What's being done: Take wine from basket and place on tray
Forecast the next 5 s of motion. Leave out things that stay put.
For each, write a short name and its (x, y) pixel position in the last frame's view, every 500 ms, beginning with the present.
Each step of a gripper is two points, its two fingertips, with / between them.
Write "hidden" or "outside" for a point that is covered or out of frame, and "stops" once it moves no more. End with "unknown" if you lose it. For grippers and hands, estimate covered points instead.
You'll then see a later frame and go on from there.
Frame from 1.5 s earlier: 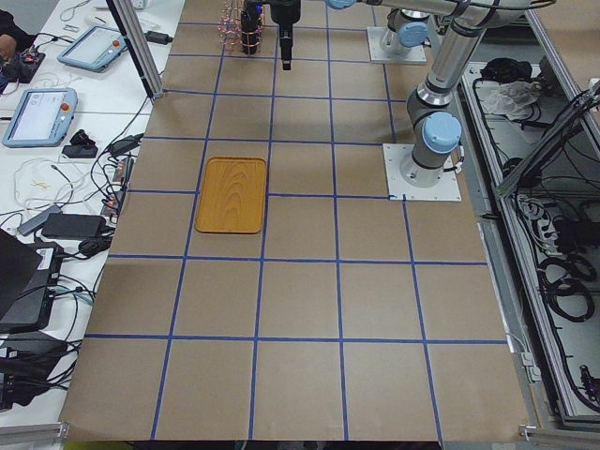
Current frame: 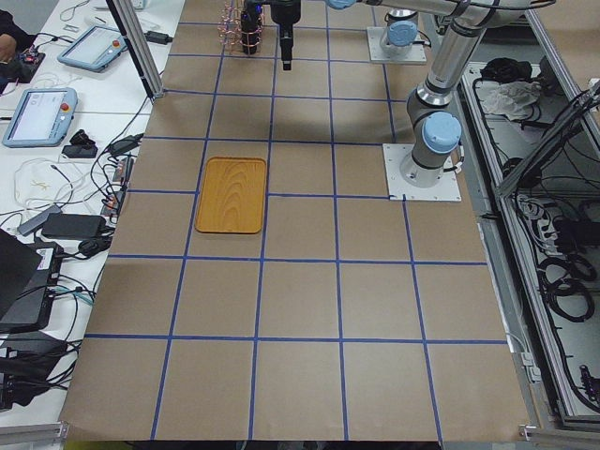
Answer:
dark wine bottle: (250, 21) (250, 21) (250, 21) (250, 21) (250, 21) (250, 21) (250, 10) (279, 14) (290, 33) (290, 55) (290, 78)
robot's right gripper: outside outside outside outside outside outside outside outside (288, 35)/(290, 31) (288, 63)/(290, 58) (289, 64)/(291, 59)

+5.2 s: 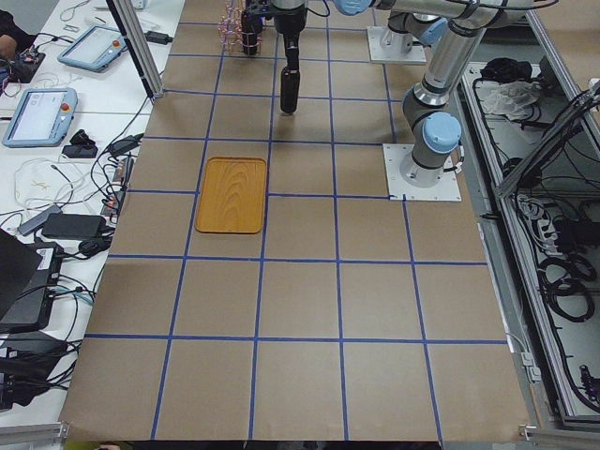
dark wine bottle: (290, 87) (290, 91) (290, 91) (290, 91) (290, 91) (290, 91) (290, 91) (290, 91) (290, 91) (285, 90) (276, 87)
robot's left gripper: (294, 79)/(291, 59) (295, 79)/(292, 59) (293, 79)/(291, 59) (287, 74)/(286, 56) (282, 59)/(279, 43) (287, 61)/(285, 45) (290, 71)/(289, 56) (291, 72)/(291, 61) (288, 70)/(287, 61) (288, 69)/(288, 64) (282, 65)/(282, 59)
robot's right gripper: (290, 64)/(292, 59) (290, 65)/(292, 60) (288, 66)/(294, 52) (279, 20)/(283, 7) outside outside outside stops

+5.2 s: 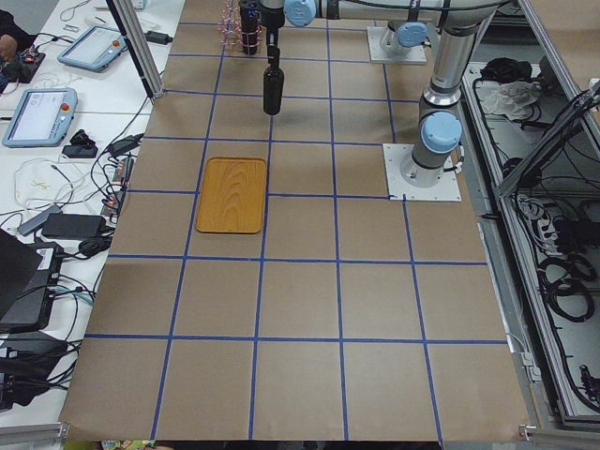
dark wine bottle: (273, 86) (258, 115) (243, 143) (233, 161) (228, 167) (227, 172) (227, 176) stops
robot's left gripper: (272, 63)/(273, 57) (250, 91)/(251, 85) (238, 130)/(239, 123) (224, 143)/(226, 136) (222, 149)/(224, 141) (223, 158)/(225, 150) (226, 161)/(229, 150) (229, 146)/(235, 123) (259, 100)/(265, 78) (286, 83)/(288, 63) (279, 76)/(282, 58)

